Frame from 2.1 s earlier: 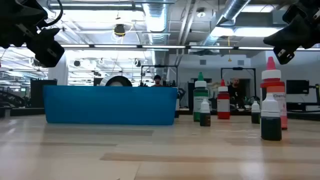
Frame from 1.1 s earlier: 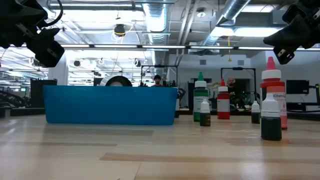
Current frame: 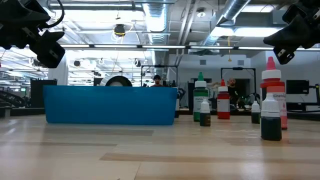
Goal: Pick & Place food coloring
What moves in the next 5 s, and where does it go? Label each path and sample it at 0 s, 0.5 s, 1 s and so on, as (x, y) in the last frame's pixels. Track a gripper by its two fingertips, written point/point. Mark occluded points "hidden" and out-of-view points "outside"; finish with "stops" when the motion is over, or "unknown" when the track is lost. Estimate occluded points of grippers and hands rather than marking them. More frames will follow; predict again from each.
robot's right gripper: (263, 43)/(263, 43) (263, 43)/(263, 43) (263, 43)/(263, 43) (261, 30)/(261, 30) outside (255, 15)/(255, 15) (271, 31)/(271, 34) (271, 44)/(274, 49) (268, 60)/(272, 62) (268, 76)/(273, 75) (280, 90)/(283, 87)

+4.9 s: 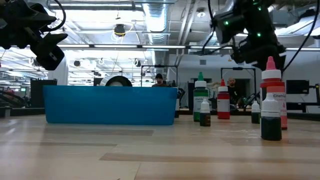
orange food coloring bottle: hidden hidden hidden hidden hidden hidden hidden hidden hidden (262, 82) (221, 35)
robot's left gripper: (66, 35)/(56, 21) (67, 35)/(56, 20) (68, 35)/(59, 21) (70, 36)/(61, 22) (70, 36)/(61, 22) (70, 36)/(61, 23) (72, 38)/(64, 24) stops
robot's right gripper: (277, 88)/(280, 84) (264, 96)/(268, 93) (264, 95)/(267, 94) (265, 95)/(268, 94) (266, 95)/(269, 93) (276, 98)/(278, 95) (275, 103)/(277, 100) (275, 102)/(276, 100) (278, 101)/(279, 99) (265, 77)/(265, 77) (222, 32)/(222, 37)

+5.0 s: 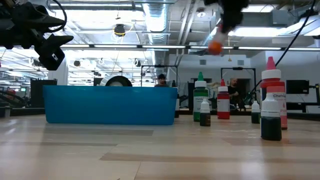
orange food coloring bottle: (221, 35) (190, 2) (183, 11) (176, 21) (169, 33) (164, 55) (162, 72) (158, 82) (158, 83) (155, 87) hidden
robot's left gripper: (72, 38)/(64, 24) (72, 38)/(64, 24) (72, 38)/(64, 24) (74, 39)/(67, 26) (76, 42)/(70, 29) (76, 44)/(70, 32) (77, 46)/(70, 35) (77, 48)/(70, 38) stops
robot's right gripper: (222, 32)/(222, 37) outside/(191, 6) outside/(186, 3) (183, 9)/(184, 15) (168, 30)/(169, 35) (166, 58)/(167, 60) (165, 74)/(166, 74) (159, 83)/(161, 83) (157, 82)/(158, 82) (154, 88)/(156, 88) (159, 99)/(161, 97)

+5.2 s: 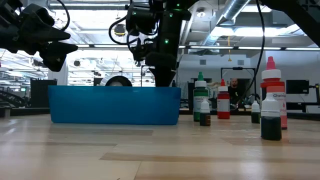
robot's right gripper: (159, 99)/(161, 97) (162, 98)/(163, 96) (163, 85)/(164, 84) (171, 65)/(171, 66) (173, 46)/(173, 48) (167, 45)/(170, 47) (166, 59)/(169, 59) (178, 45)/(181, 46) (214, 48)/(214, 49) (227, 65)/(225, 64) (225, 83)/(221, 79)

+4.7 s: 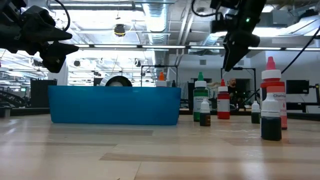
red food coloring bottle: (223, 101) (223, 101) (223, 101) (223, 101) (222, 101) (222, 100) (214, 79) (199, 44) (183, 15) (164, 4) (144, 17)
robot's left gripper: (78, 48)/(72, 38) (78, 48)/(72, 38) (78, 49)/(72, 38) (78, 49)/(72, 39) (79, 49)/(73, 39) (79, 48)/(73, 37) (82, 35)/(78, 24) (83, 26)/(78, 15) (100, 7)/outside outside outside
robot's right gripper: (226, 72)/(223, 70) (225, 87)/(222, 84) (222, 88)/(220, 86) (222, 88)/(220, 87) (221, 87)/(220, 87) (221, 87)/(221, 87) (217, 71)/(217, 71) (201, 29)/(201, 30) (190, 1)/(190, 2) outside (154, 3)/(154, 4)

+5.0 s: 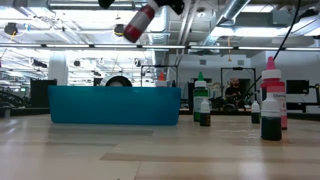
red food coloring bottle: (143, 19) (133, 17) (133, 17) (133, 17) (134, 17) (134, 16) (136, 15) (136, 15) (137, 16) (137, 16) (133, 24)
robot's left gripper: outside (135, 2)/outside (134, 9)/outside (134, 13)/(136, 3) (139, 15)/(140, 4) (140, 14)/(142, 3) (141, 11)/(142, 4) (141, 11)/(142, 4) (141, 12)/(142, 5) (140, 13)/(141, 7) (139, 15)/(140, 8)
robot's right gripper: (153, 3)/(153, 5) (144, 0)/(144, 2) outside/(143, 0) outside/(143, 1) outside/(142, 0) outside outside outside outside/(141, 0) outside/(141, 1) outside/(143, 4)

